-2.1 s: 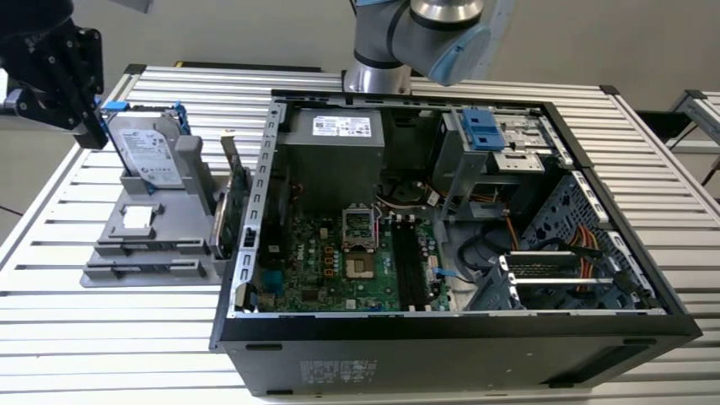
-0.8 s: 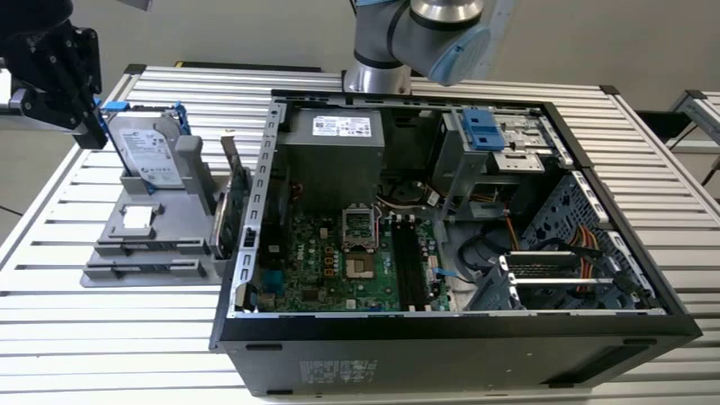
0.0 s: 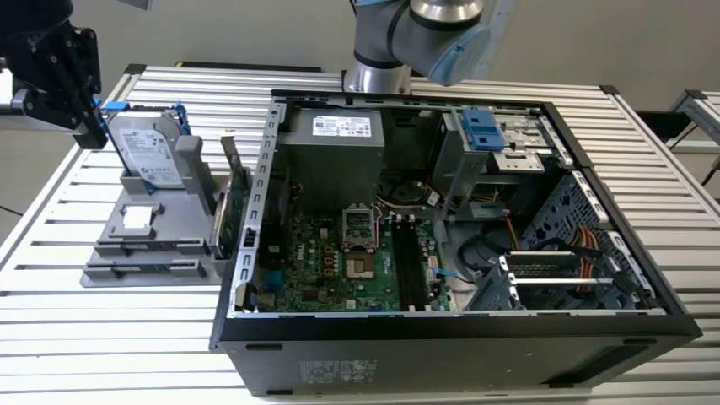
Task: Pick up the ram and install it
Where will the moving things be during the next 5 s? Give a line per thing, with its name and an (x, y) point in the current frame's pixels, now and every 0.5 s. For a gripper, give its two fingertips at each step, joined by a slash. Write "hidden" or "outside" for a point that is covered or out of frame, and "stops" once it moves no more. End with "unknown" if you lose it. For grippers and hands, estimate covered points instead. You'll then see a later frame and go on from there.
gripper: (94, 142)/(94, 142) (94, 143)/(94, 143) (94, 143)/(94, 143) (92, 143)/(92, 143) (91, 143)/(91, 143) (99, 107)/(68, 164) stops

